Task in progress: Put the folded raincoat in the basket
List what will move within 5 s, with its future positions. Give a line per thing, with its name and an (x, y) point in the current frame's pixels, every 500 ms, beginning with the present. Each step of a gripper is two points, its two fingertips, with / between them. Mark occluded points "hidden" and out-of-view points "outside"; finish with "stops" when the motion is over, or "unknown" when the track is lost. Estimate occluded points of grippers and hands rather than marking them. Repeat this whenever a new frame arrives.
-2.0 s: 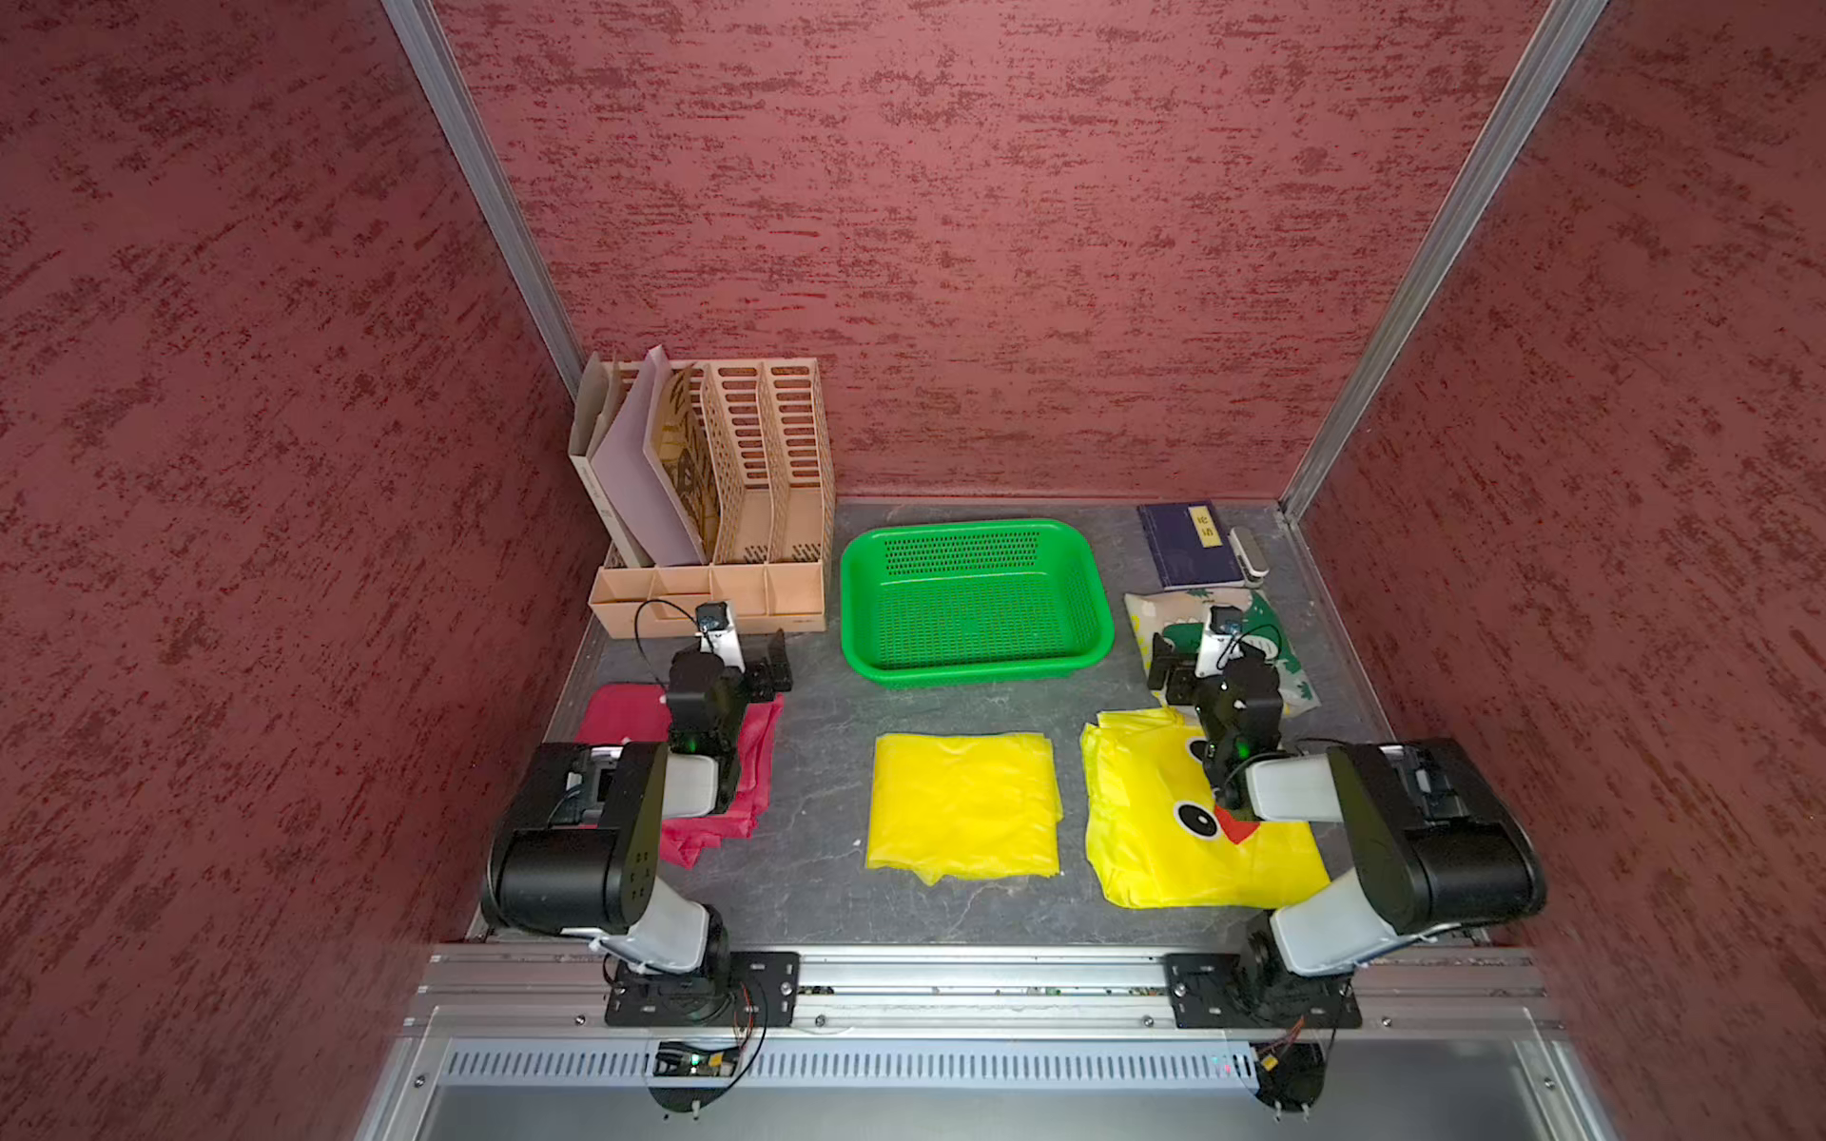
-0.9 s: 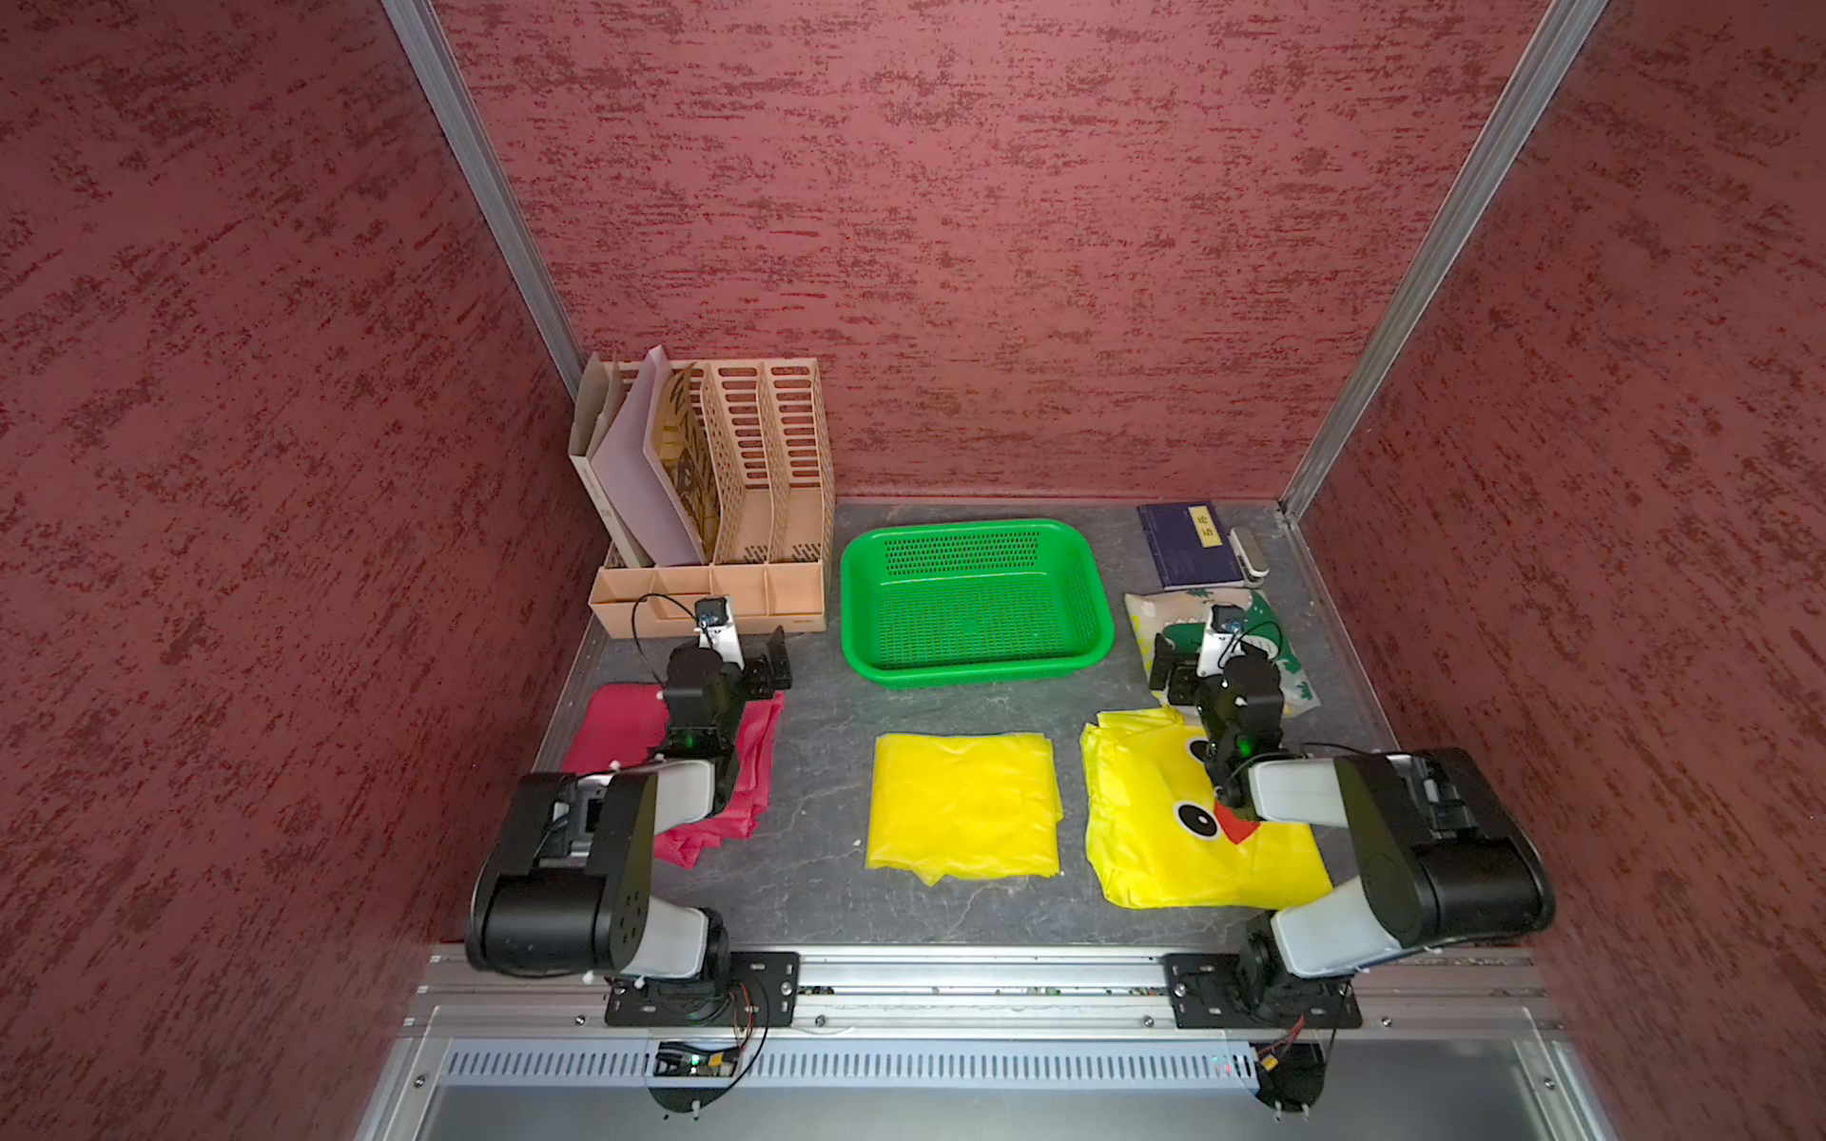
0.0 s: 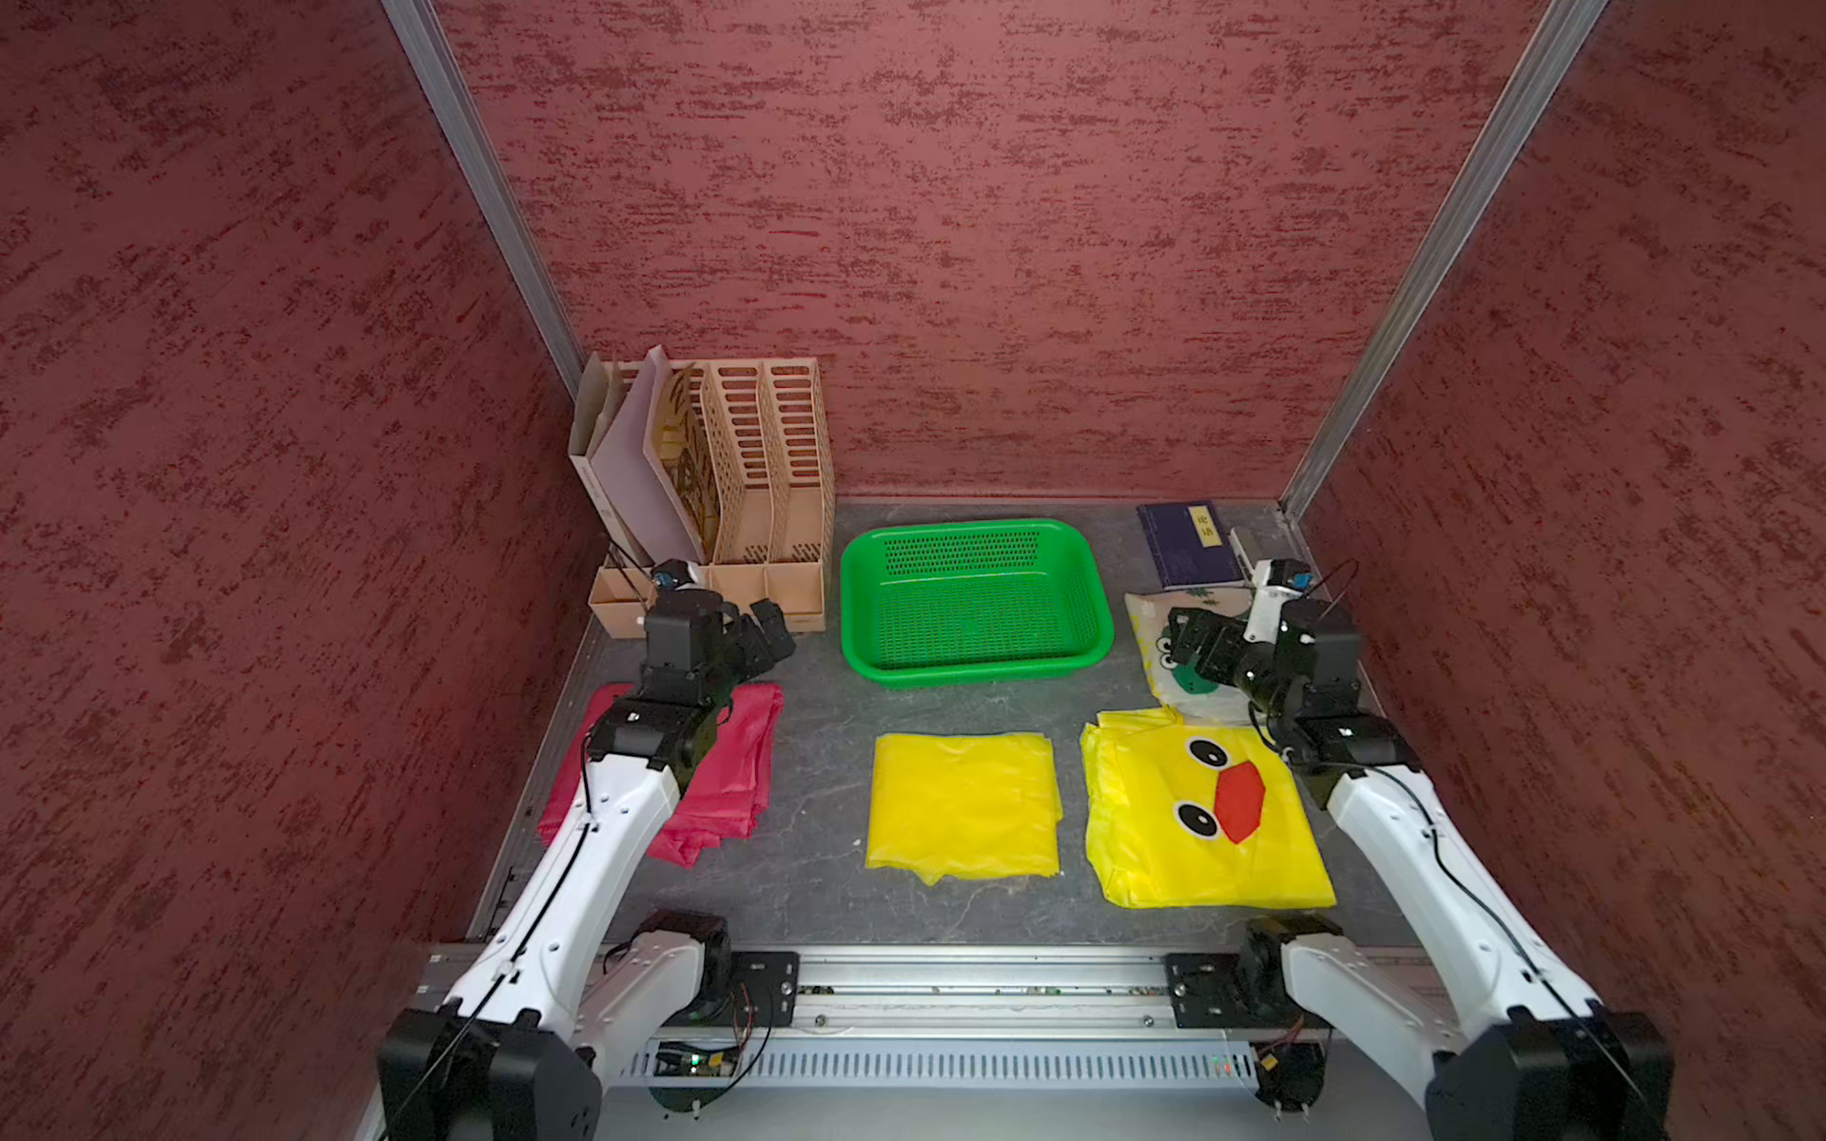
robot's left gripper: (710, 641)/(778, 610) (793, 701)/(861, 682) (845, 743)/(914, 732) (862, 771)/(930, 762) (854, 804)/(920, 790) (851, 803)/(916, 787) (863, 811)/(926, 796) (872, 805)/(926, 793) (897, 809)/(905, 808) (909, 801)/(912, 800) (916, 787)/(919, 787)
robot's right gripper: (1174, 613)/(1239, 632) (1129, 660)/(1175, 678) (1087, 704)/(1130, 717) (1041, 750)/(1088, 759) (1018, 787)/(1069, 794) (1019, 795)/(1074, 801) (1008, 790)/(1063, 796) (1001, 783)/(1044, 786) (1011, 792)/(1036, 794) stops

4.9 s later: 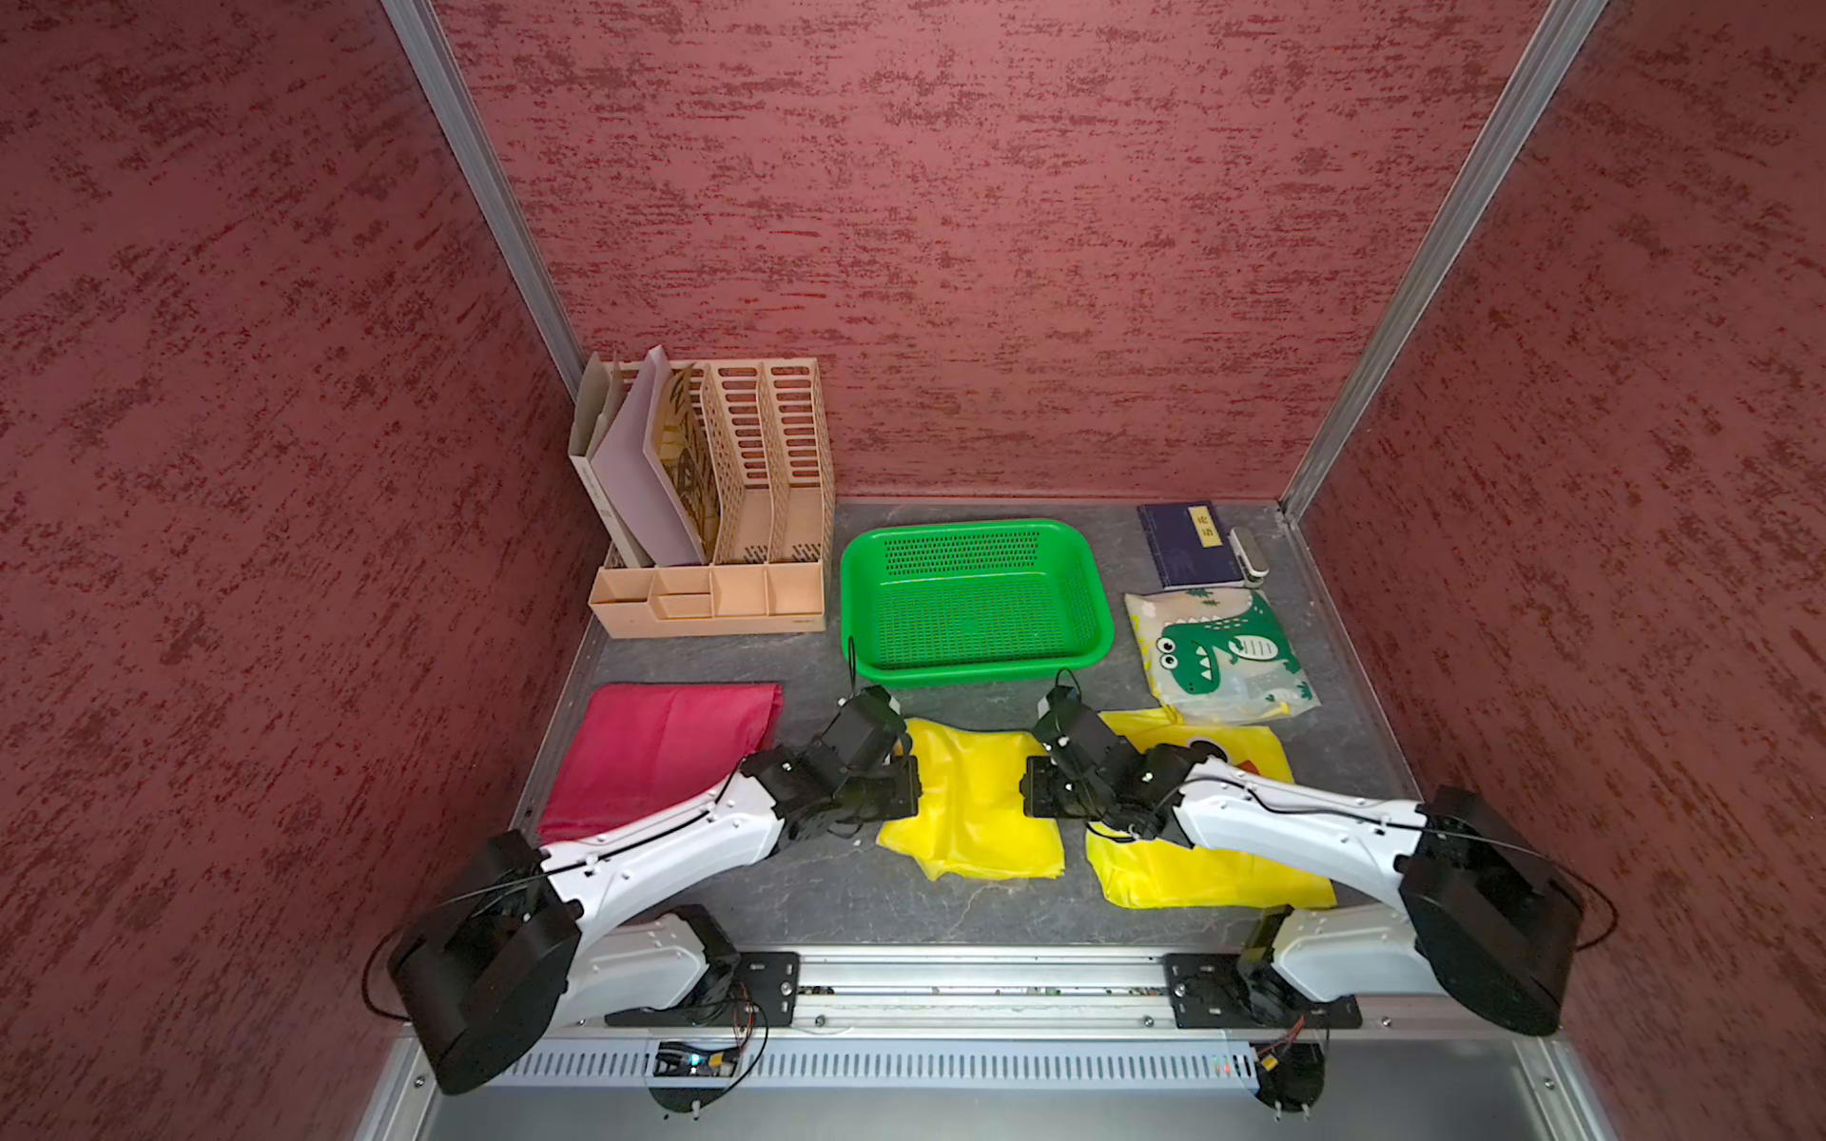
plain yellow folded raincoat: (973, 799) (977, 772) (981, 734) (984, 687) (979, 636) (973, 596) (967, 602) (958, 612) stops
robot's left gripper: (915, 790)/(919, 790) (921, 769)/(924, 769) (933, 725)/(937, 724) (940, 677)/(944, 676) (938, 624)/(941, 624) (929, 582)/(932, 581) (921, 591)/(924, 590) (891, 592)/(938, 575) (901, 572)/(965, 563) (895, 677)/(961, 673) (906, 679)/(972, 676)
robot's right gripper: (1023, 788)/(1027, 788) (1024, 764)/(1027, 764) (1020, 725)/(1024, 725) (1018, 679)/(1022, 679) (1018, 620)/(1022, 621) (1010, 576)/(1013, 577) (1003, 582)/(1006, 583) (994, 576)/(1020, 581) (1017, 559)/(1048, 563) (1065, 616)/(1098, 619) (1099, 672)/(1133, 677)

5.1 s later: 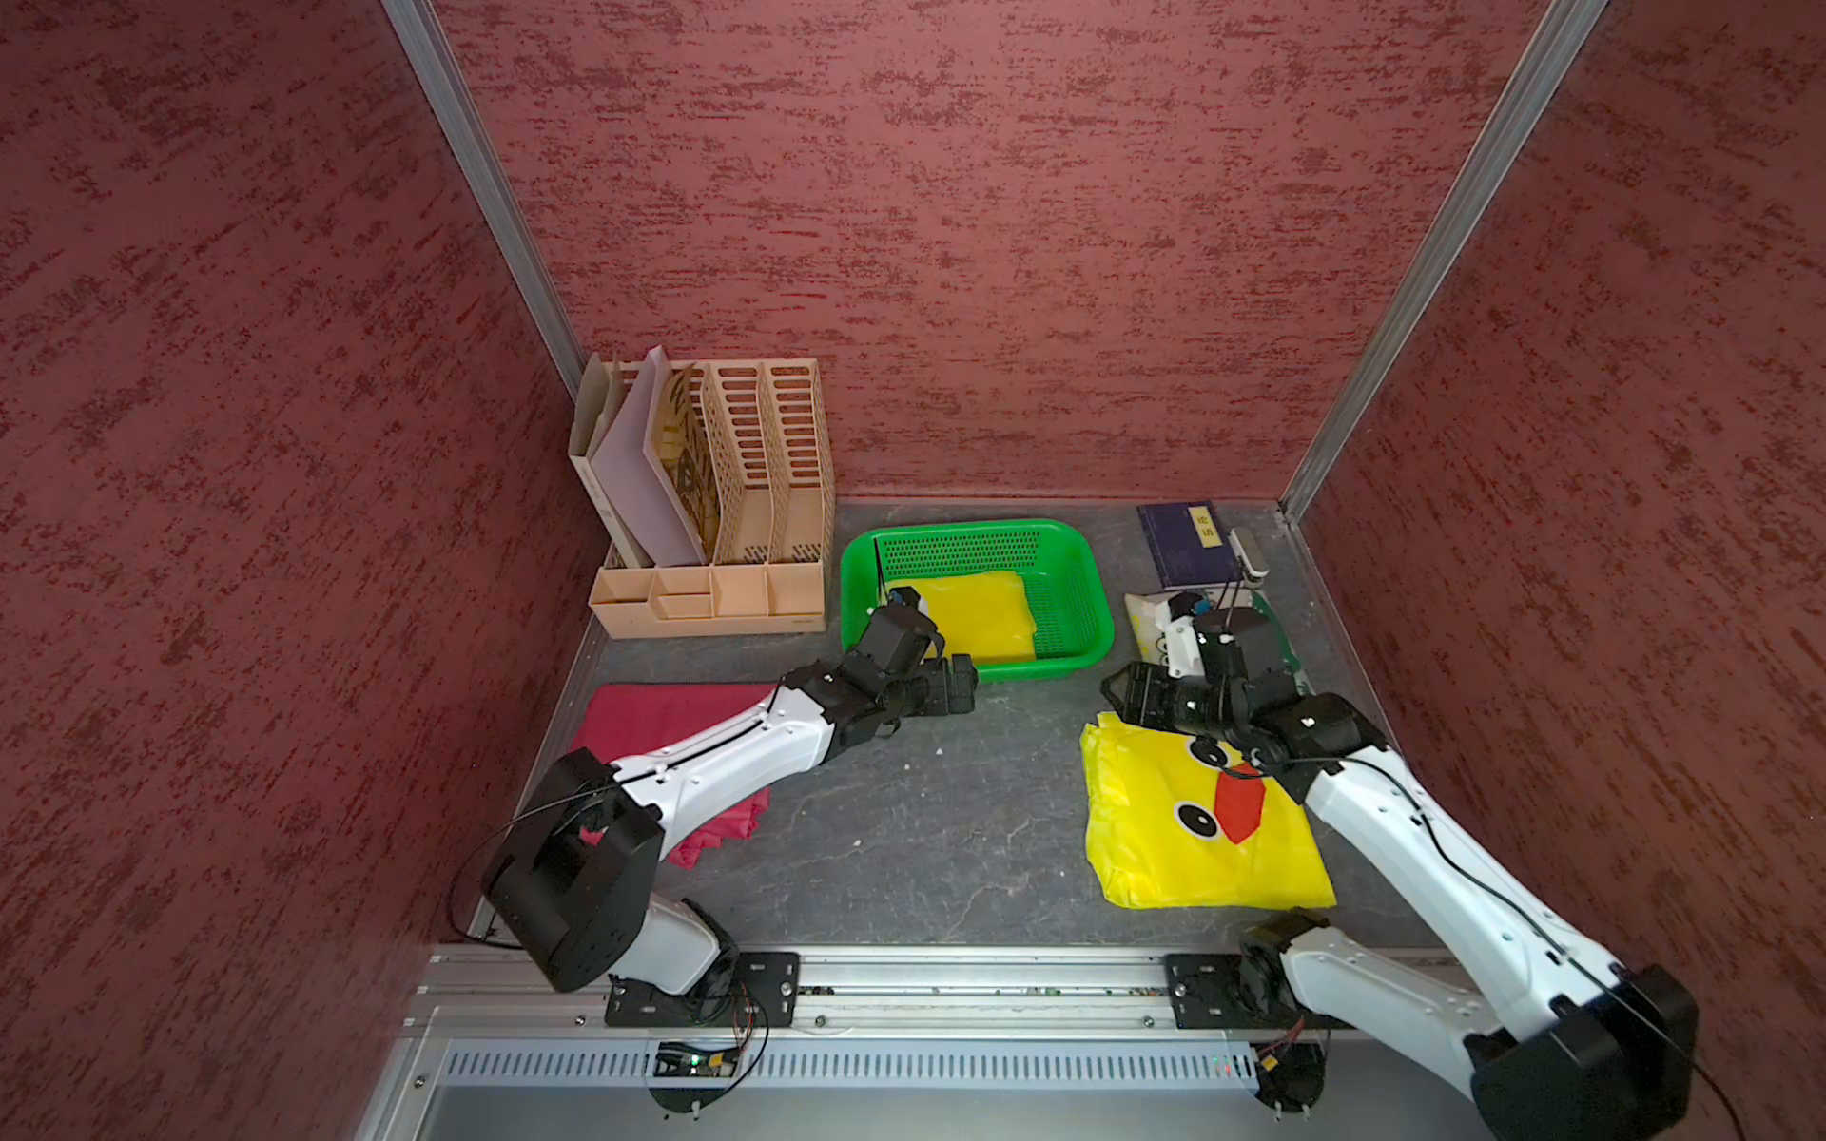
yellow duck-face folded raincoat: (1198, 813) (1198, 813) (1198, 813) (1195, 813) (1180, 816) (1176, 816) (1132, 806) (1073, 802) (1062, 799) (1019, 787) (1019, 787)
robot's left gripper: (909, 679)/(975, 677) (905, 652)/(974, 649) (840, 692)/(912, 685) (836, 722)/(905, 710) (858, 725)/(925, 713) (874, 738)/(938, 724) (873, 748)/(937, 732) (863, 755)/(925, 737) (866, 751)/(926, 732) (853, 770)/(913, 749) (880, 794)/(940, 780)
robot's right gripper: (1104, 685)/(1137, 692) (1122, 753)/(1157, 763) (1123, 802)/(1160, 810) (1082, 821)/(1119, 825) (1074, 772)/(1109, 777) (1115, 792)/(1123, 793) (1063, 794)/(1069, 795) (1019, 777)/(1032, 778) (1037, 779)/(1050, 779) (973, 766)/(999, 767) (1064, 734)/(1110, 734)

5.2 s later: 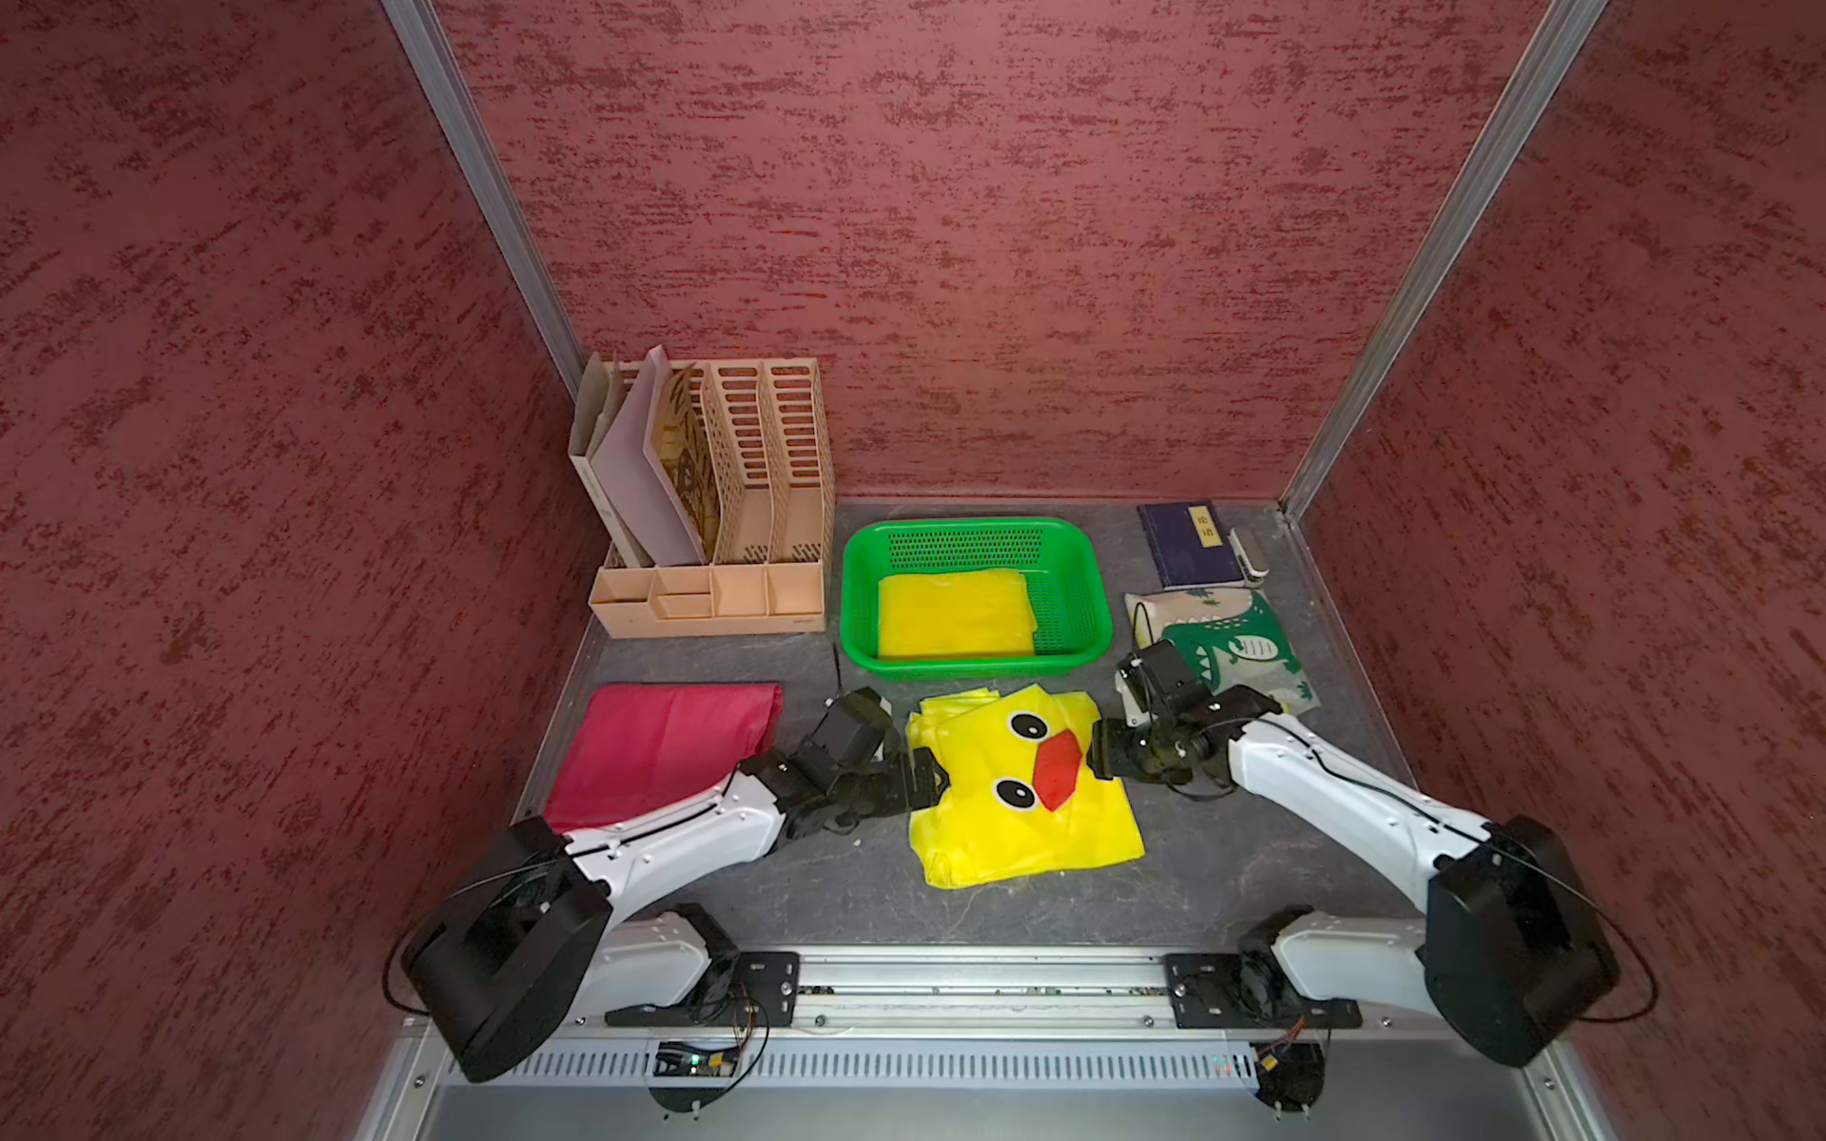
yellow duck-face folded raincoat: (1019, 787) (1019, 787) (1020, 788) (1020, 789) (1016, 787) (1021, 766) (1019, 732) (995, 668) (976, 599) stops
robot's left gripper: (886, 795)/(947, 782) (892, 798)/(954, 786) (917, 786)/(965, 777) (930, 792)/(952, 789) (943, 778)/(946, 777) (946, 759)/(950, 758) (951, 717)/(955, 717) (921, 663)/(924, 662) (922, 587)/(925, 586) (907, 574)/(909, 573) (884, 598)/(923, 583)
robot's right gripper: (1088, 761)/(1133, 764) (1080, 769)/(1123, 774) (1076, 768)/(1117, 774) (1077, 778)/(1101, 783) (1091, 782)/(1094, 783) (1099, 759)/(1101, 760) (1102, 725)/(1104, 725) (1078, 658)/(1081, 659) (1047, 584)/(1049, 585) stops

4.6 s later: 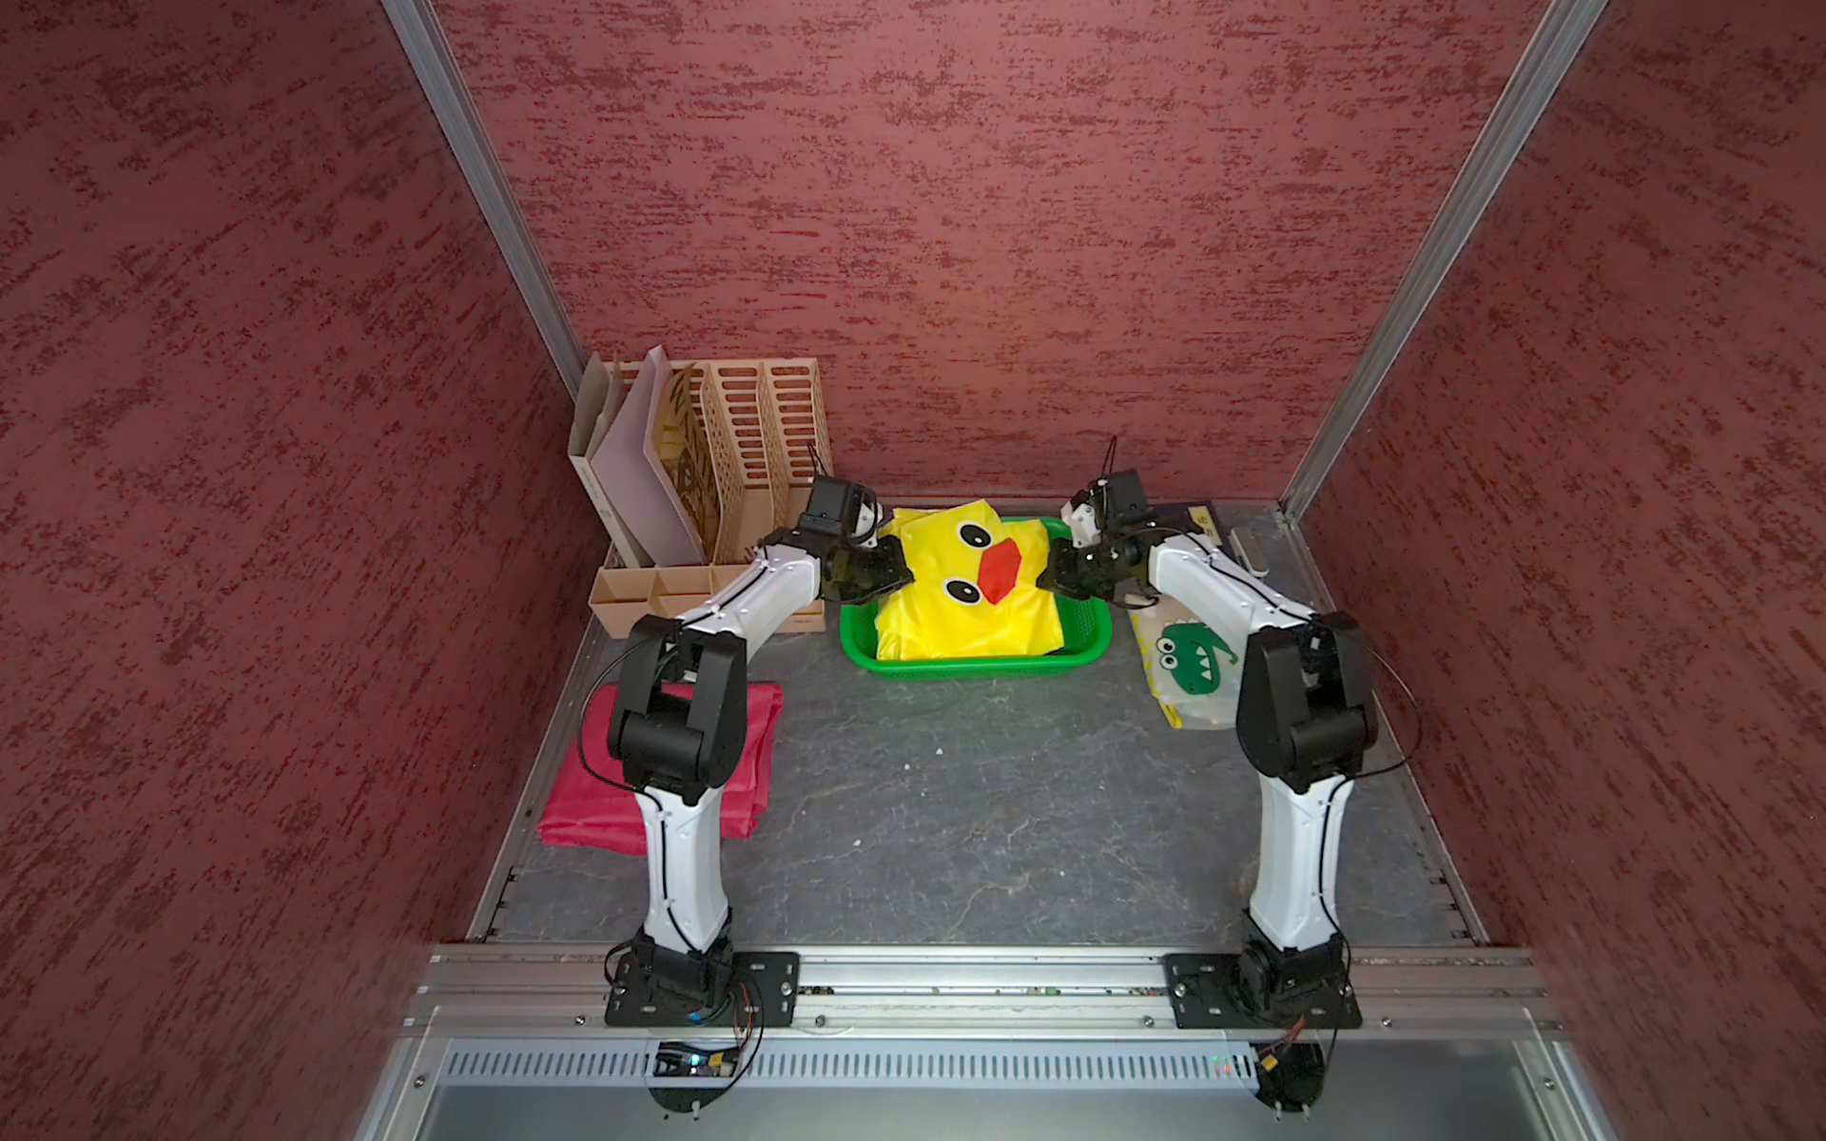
pink folded raincoat: (662, 767) (662, 767) (662, 767) (662, 767) (662, 767) (662, 767) (662, 767) (662, 767) (662, 769) (695, 774) (749, 783)
robot's left gripper: (907, 577)/(909, 576) (880, 601)/(926, 584) (876, 545)/(940, 533) (816, 642)/(883, 625) (757, 693)/(758, 692) (736, 732)/(737, 731) (798, 778)/(799, 777) (758, 685)/(807, 646) (675, 784)/(719, 725) (730, 770)/(764, 724) (781, 801)/(827, 745)
robot's right gripper: (1045, 580)/(1048, 581) (1030, 576)/(1058, 585) (1057, 540)/(1094, 547) (1052, 609)/(1088, 610) (1038, 680)/(1045, 680) (1034, 700)/(1041, 699) (1039, 701)/(1046, 700) (982, 712)/(1012, 709) (933, 738)/(958, 734) (948, 763)/(974, 757) (932, 745)/(965, 739)

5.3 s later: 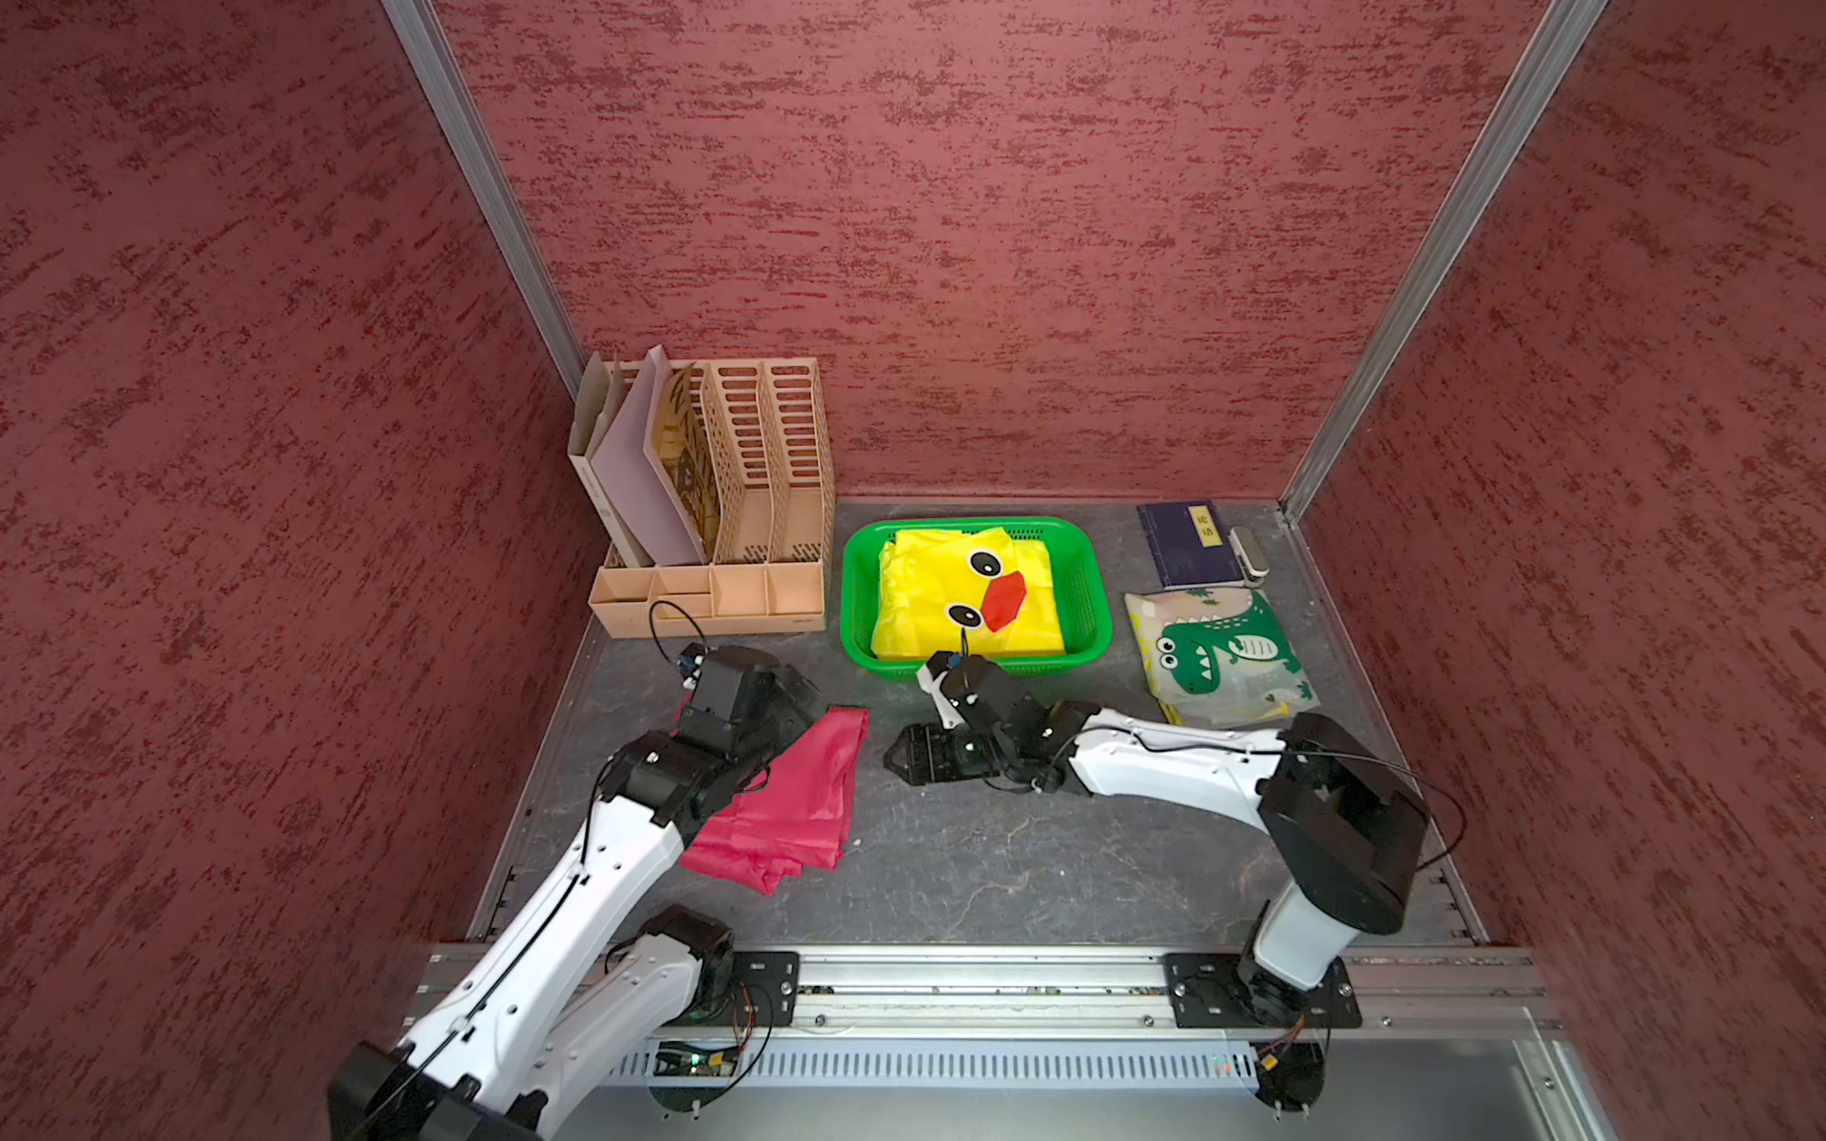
pink folded raincoat: (756, 790) (754, 790) (762, 793) (811, 799) (894, 806) (924, 807) (924, 807) (924, 807) (941, 804) (959, 813) (967, 793)
robot's left gripper: (756, 741)/(812, 689) (701, 732)/(755, 677) (692, 730)/(749, 677) (720, 735)/(781, 689) (784, 736)/(848, 705) (830, 775)/(890, 749) (819, 771)/(883, 751) (818, 795)/(880, 778) (852, 800)/(903, 791) (900, 798)/(903, 798) (905, 772)/(910, 772)
robot's right gripper: (886, 761)/(927, 757) (834, 784)/(878, 784) (833, 782)/(857, 782) (896, 789)/(897, 789) (998, 793)/(999, 793) (1009, 791)/(1058, 787) (1004, 796)/(1054, 798) (988, 802)/(1037, 809) (971, 791)/(1010, 797) (997, 805)/(1007, 806) (1012, 780)/(1014, 780)

